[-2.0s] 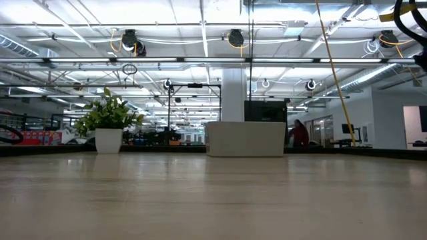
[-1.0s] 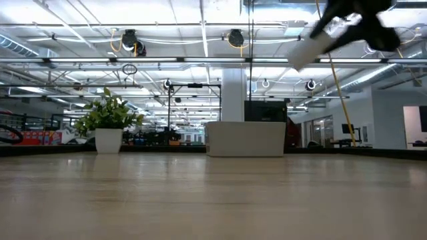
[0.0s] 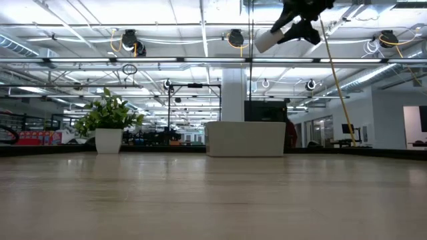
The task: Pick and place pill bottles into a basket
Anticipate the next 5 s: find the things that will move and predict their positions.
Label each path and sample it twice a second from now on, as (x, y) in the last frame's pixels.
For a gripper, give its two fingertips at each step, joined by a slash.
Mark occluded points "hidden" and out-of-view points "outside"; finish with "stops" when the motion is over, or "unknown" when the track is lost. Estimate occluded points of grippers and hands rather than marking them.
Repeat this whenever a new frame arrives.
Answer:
white pill bottle: (270, 40) (261, 76) (262, 103) (267, 123) hidden hidden hidden hidden hidden hidden hidden
robot's left gripper: outside (161, 32)/(165, 11) (154, 52)/(159, 34) (154, 52)/(159, 33) (155, 50)/(160, 32) (155, 49)/(159, 31) (155, 49)/(159, 31) (155, 49)/(159, 31) (155, 49)/(159, 31) (154, 44)/(159, 21) (147, 25)/outside
robot's right gripper: (272, 30)/(277, 39) (262, 63)/(267, 69) (265, 90)/(270, 94) (269, 111)/(273, 114) (268, 116)/(271, 118) (269, 127)/(271, 129) (265, 125)/(268, 127) (269, 120)/(272, 121) (264, 90)/(269, 93) (249, 26)/(255, 38) outside

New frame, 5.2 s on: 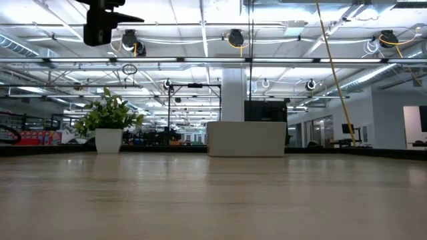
robot's left gripper: (143, 20)/outside outside outside outside outside outside (121, 19)/outside stops

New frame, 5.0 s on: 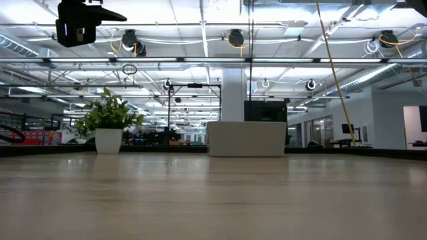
white pill bottle: hidden hidden (339, 30) (295, 48) (251, 66) (252, 95) (247, 107) (250, 121) (252, 130) hidden hidden
robot's left gripper: (123, 17)/outside (123, 17)/outside (124, 18)/outside (137, 20)/outside (145, 25)/outside (149, 30)/outside stops
robot's right gripper: outside outside outside/(364, 15) (261, 16)/(269, 25) (253, 54)/(259, 60) (252, 81)/(257, 84) (247, 94)/(250, 97) (245, 109)/(248, 111) (251, 121)/(253, 123) (247, 124)/(249, 125) (251, 123)/(253, 125)

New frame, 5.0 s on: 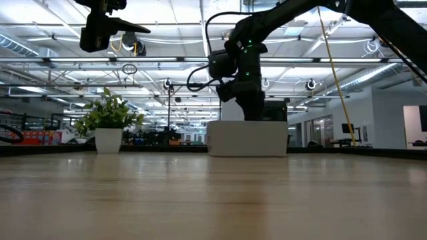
white rectangular basket: (248, 139) (249, 139) (253, 139) (256, 139) stops
robot's left gripper: (149, 30)/outside (149, 30)/outside (148, 29)/outside (148, 29)/outside (148, 29)/outside (148, 29)/outside (149, 25)/outside outside outside outside outside
robot's right gripper: (251, 123)/(253, 125) (258, 123)/(260, 124) (271, 132)/(272, 133) (269, 132)/(270, 134) (268, 134)/(271, 136) (265, 117)/(267, 121) (264, 73)/(270, 79) outside outside outside outside

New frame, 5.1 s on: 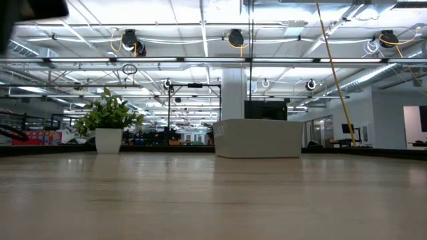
white pill bottle: hidden hidden hidden hidden (3, 97) (101, 99) (188, 44) (202, 51) (217, 61) (228, 82) (231, 108)
robot's left gripper: outside outside outside outside outside (108, 84)/(93, 63) (183, 40)/(187, 23) (197, 48)/(204, 34) (214, 50)/(222, 38) (226, 77)/(233, 71) (231, 99)/(237, 96)
robot's right gripper: outside outside outside outside outside outside outside outside outside/(309, 1) outside/(312, 12) outside/(312, 21)

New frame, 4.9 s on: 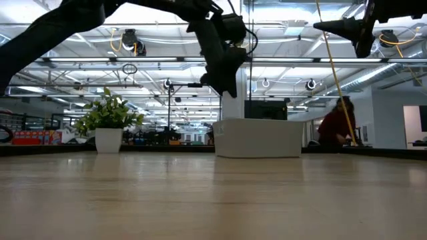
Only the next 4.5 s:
white pill bottle: (230, 105) (234, 121) hidden hidden hidden hidden hidden hidden hidden hidden
robot's left gripper: (229, 99)/(235, 96) (233, 113)/(239, 110) (237, 126)/(243, 124) (241, 127)/(247, 126) (242, 132)/(248, 131) (243, 135)/(250, 133) (238, 127)/(249, 125) (234, 79)/(247, 70) outside (142, 76)/(153, 53)
robot's right gripper: outside/(312, 18) outside/(312, 23) outside/(312, 22) outside/(312, 22) outside/(312, 23) outside/(312, 24) outside/(312, 24) outside/(312, 21) outside/(311, 23) (313, 20)/(313, 39)

